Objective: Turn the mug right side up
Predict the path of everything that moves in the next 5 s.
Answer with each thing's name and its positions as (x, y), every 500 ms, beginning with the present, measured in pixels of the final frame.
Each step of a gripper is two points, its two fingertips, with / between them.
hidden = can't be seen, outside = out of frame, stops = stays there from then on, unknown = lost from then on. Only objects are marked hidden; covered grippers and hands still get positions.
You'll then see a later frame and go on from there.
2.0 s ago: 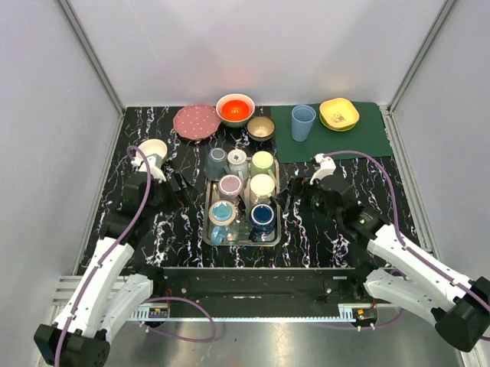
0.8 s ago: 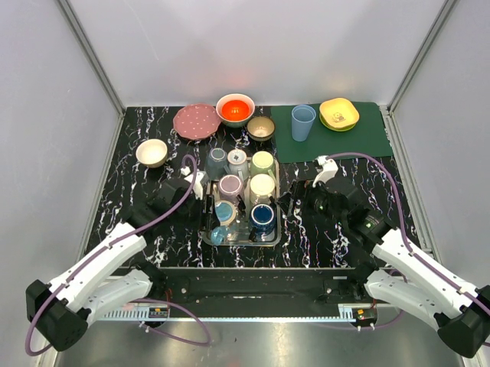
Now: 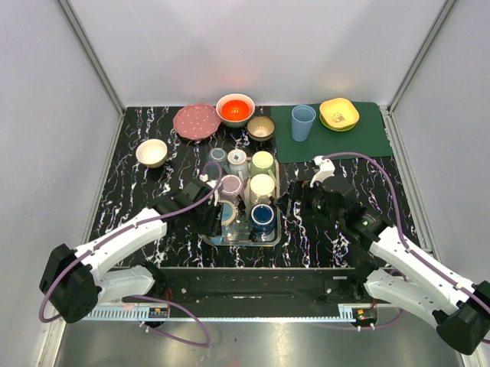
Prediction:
light blue butterfly mug: (224, 219) (221, 219) (221, 190) (251, 167) (264, 162) (257, 158) (267, 160) (304, 159) (348, 155) (371, 160) (371, 161)
robot's left gripper: (211, 231)/(221, 234) (212, 233)/(216, 235) (212, 204)/(216, 205) (247, 182)/(249, 182) (254, 181)/(255, 182) (252, 179)/(253, 180) (239, 172)/(243, 174) (222, 171)/(228, 174) (199, 179)/(208, 179) (189, 191)/(199, 190) (190, 196)/(203, 194)
robot's right gripper: (276, 201)/(297, 198) (275, 202)/(297, 198) (269, 201)/(284, 196) (263, 205)/(267, 199) (257, 189)/(260, 185) (257, 180)/(258, 179) (278, 178)/(281, 177) (313, 166)/(318, 166) (353, 160)/(358, 162) (367, 166)/(372, 168) (363, 166)/(368, 168)

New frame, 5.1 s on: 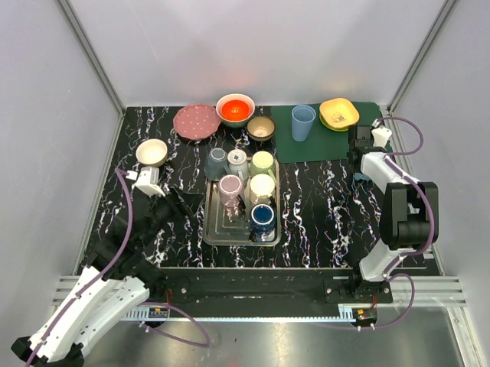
dark blue mug: (262, 219) (262, 219) (262, 219) (262, 219) (263, 217) (264, 215) (264, 211) (262, 177) (270, 168) (267, 162) (270, 162)
robot's left gripper: (189, 196)/(203, 194) (185, 199)/(208, 197) (225, 218)/(247, 225) (240, 226)/(259, 236) (250, 221)/(260, 227) (253, 224)/(256, 225) (252, 222)/(253, 222) (246, 184)/(247, 184) (260, 187)/(261, 188) (259, 180)/(260, 181) (250, 183)/(254, 185)
robot's right gripper: (363, 166)/(367, 169) (351, 162)/(369, 174) (290, 180)/(310, 185) (291, 191)/(310, 195) (292, 193)/(311, 197) (292, 194)/(311, 198) (293, 193)/(311, 196) (291, 199)/(298, 198) (271, 195)/(271, 193) (264, 184)/(263, 183) (272, 185)/(272, 185)

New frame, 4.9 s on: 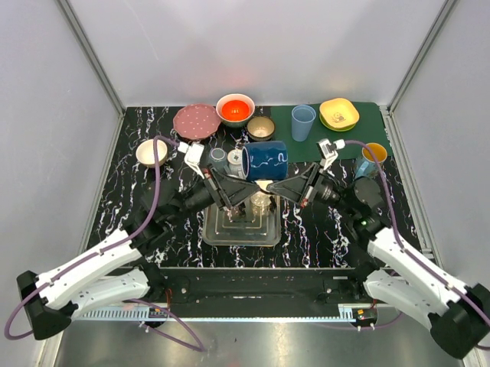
dark blue mug: (265, 161) (292, 162) (319, 163) (338, 164) stops
robot's left gripper: (256, 183)/(259, 185) (233, 182)/(240, 185) (202, 188)/(213, 189) (200, 196)/(211, 197) (199, 198)/(217, 199) (202, 201)/(226, 200) (213, 205)/(237, 202) (206, 207)/(229, 206) (207, 212)/(227, 213) (209, 213)/(229, 214) (211, 213)/(229, 215)
robot's right gripper: (268, 185)/(268, 185) (302, 169)/(303, 169) (336, 179)/(338, 179) (336, 176)/(338, 177) (333, 175)/(341, 177) (295, 161)/(316, 165) (270, 205)/(290, 202) (267, 196)/(283, 191) (268, 200)/(280, 196) (266, 200)/(277, 195) (267, 200)/(270, 198)

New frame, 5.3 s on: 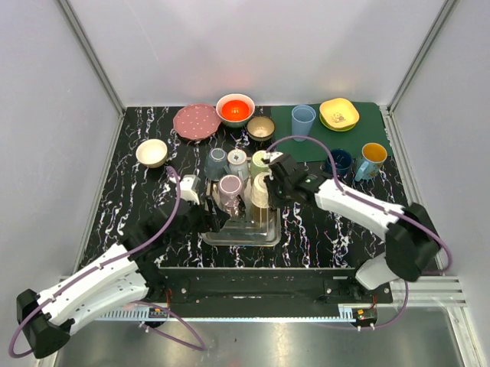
cream mug with black handle: (263, 190) (252, 180) (238, 174) (238, 172) (240, 170) (238, 169) (232, 170) (192, 173) (176, 173) (186, 171) (187, 168)
robot's left gripper: (210, 213)/(229, 215) (231, 211)/(243, 215) (246, 205)/(251, 209) (242, 197)/(244, 199) (247, 195)/(247, 196) (248, 193)/(248, 193) (239, 194)/(240, 195) (192, 189)/(195, 189) (176, 202)/(178, 201) (188, 188)/(191, 188) (184, 187)/(193, 185)
robot's right gripper: (270, 203)/(274, 202) (255, 196)/(257, 196) (242, 191)/(243, 191) (242, 189)/(242, 189) (243, 190)/(243, 190) (245, 188)/(245, 188) (245, 195)/(248, 193) (256, 187)/(265, 186) (274, 186)/(288, 186) (274, 195)/(291, 193) (269, 203)/(288, 200)

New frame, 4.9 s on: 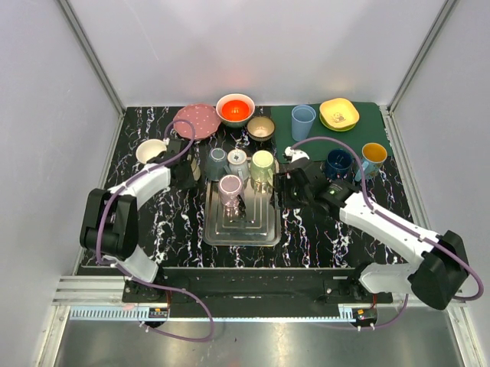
pink mug: (231, 191) (231, 191) (231, 191) (231, 191) (236, 193) (242, 193) (245, 175) (249, 158) (251, 153) (255, 149) (249, 156)
robot's left gripper: (188, 187)/(191, 186) (166, 181)/(186, 175) (169, 200)/(190, 194) (174, 204)/(194, 199) (176, 204)/(194, 199) (180, 201)/(198, 196) (216, 197)/(223, 196) (241, 189)/(242, 190) (251, 173)/(250, 173) (255, 171)/(254, 171) (247, 176)/(248, 177)
robot's right gripper: (271, 201)/(289, 199) (251, 200)/(270, 195) (241, 204)/(257, 197) (237, 202)/(248, 197) (238, 199)/(239, 199) (250, 205)/(252, 204) (258, 176)/(259, 176) (251, 175)/(252, 175) (255, 172)/(255, 172) (256, 170)/(256, 170) (255, 185)/(258, 184)

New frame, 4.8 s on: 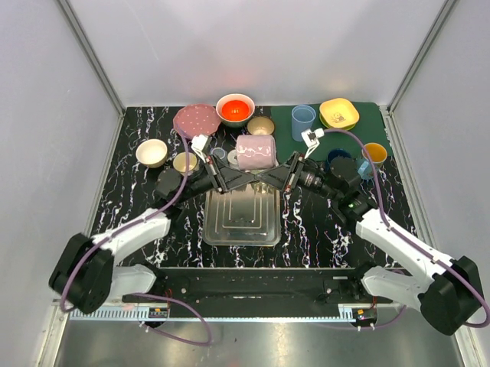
pink mug: (256, 153) (237, 162) (188, 177) (149, 190) (154, 186) (148, 181) stops
robot's left gripper: (255, 175)/(255, 175) (239, 179)/(240, 180) (178, 187)/(182, 187) (149, 202)/(152, 200) (154, 195)/(157, 193) (152, 190)/(156, 188) (140, 202)/(161, 187) (174, 198)/(198, 188) (185, 198)/(207, 194) (187, 200)/(209, 197) (187, 200)/(210, 197)
robot's right gripper: (256, 176)/(258, 175) (254, 186)/(258, 185) (263, 190)/(269, 188) (267, 191)/(273, 189) (268, 193)/(274, 190) (267, 192)/(274, 190) (269, 189)/(281, 188) (269, 179)/(289, 177) (264, 177)/(280, 172) stops

